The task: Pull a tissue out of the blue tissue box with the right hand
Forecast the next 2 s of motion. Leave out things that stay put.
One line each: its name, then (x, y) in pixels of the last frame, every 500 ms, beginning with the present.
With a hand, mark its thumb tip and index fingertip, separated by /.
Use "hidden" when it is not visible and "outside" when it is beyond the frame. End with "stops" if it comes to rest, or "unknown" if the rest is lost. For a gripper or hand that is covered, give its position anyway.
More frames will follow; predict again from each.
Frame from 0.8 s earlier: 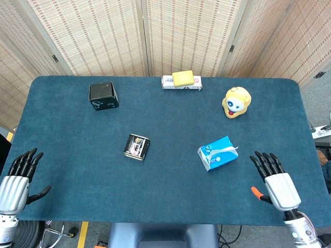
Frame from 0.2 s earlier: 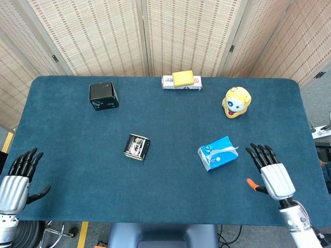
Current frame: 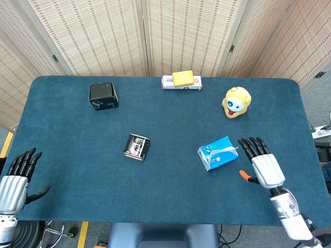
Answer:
white tissue: (221, 152) (221, 152) (221, 154) (225, 163) (229, 188)
right hand: (241, 171)/(238, 141) (221, 160)/(219, 143) (226, 160)/(226, 152) (235, 176)/(236, 170) (240, 196)/(240, 191)

